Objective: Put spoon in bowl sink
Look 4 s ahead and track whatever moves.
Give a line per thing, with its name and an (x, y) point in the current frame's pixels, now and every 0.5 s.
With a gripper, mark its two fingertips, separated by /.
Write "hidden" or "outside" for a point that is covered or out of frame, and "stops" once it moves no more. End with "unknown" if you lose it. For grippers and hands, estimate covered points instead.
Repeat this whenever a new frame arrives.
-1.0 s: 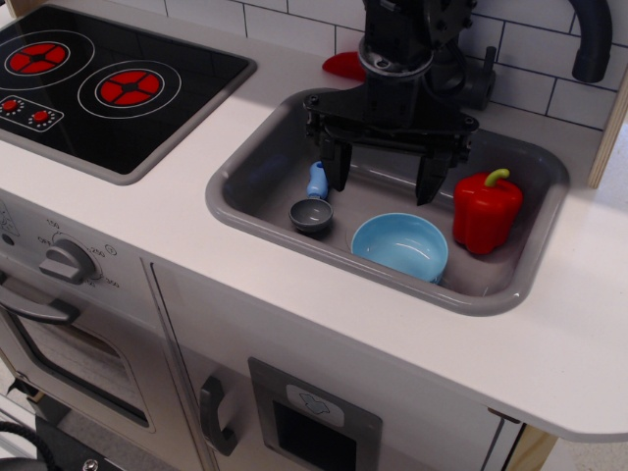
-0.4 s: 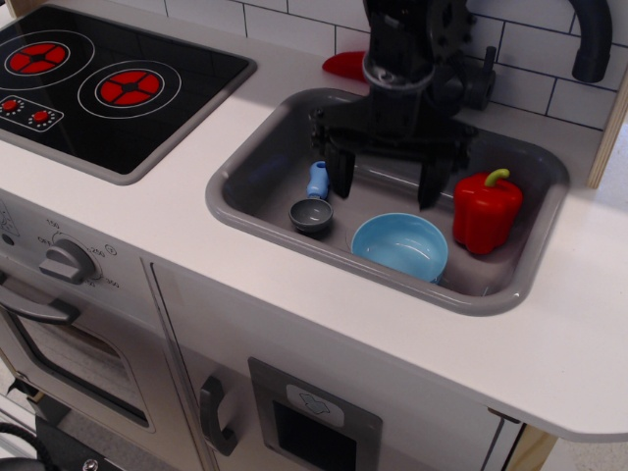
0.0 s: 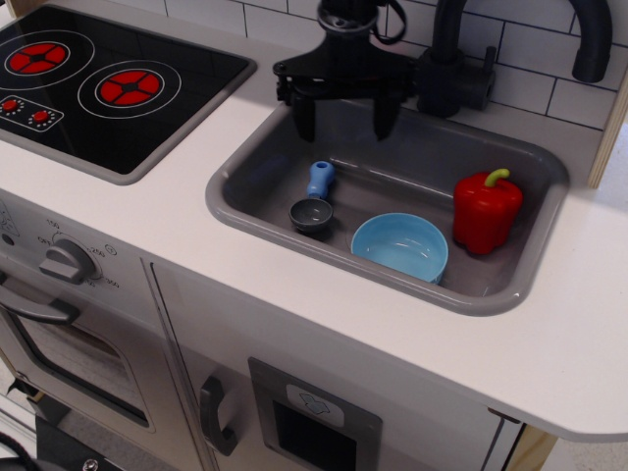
gray spoon with blue handle: (314, 199) (314, 199) (314, 199) (319, 203) (328, 208) (349, 189) (389, 199) (391, 212) (391, 235)
black robot gripper: (307, 140)/(382, 139) (297, 162)/(365, 161) (298, 189)/(364, 190) (305, 196)/(357, 196) (314, 201)/(345, 200) (332, 182)/(369, 179) (368, 188)/(408, 185) (368, 198)/(413, 194) (352, 216)/(430, 210)

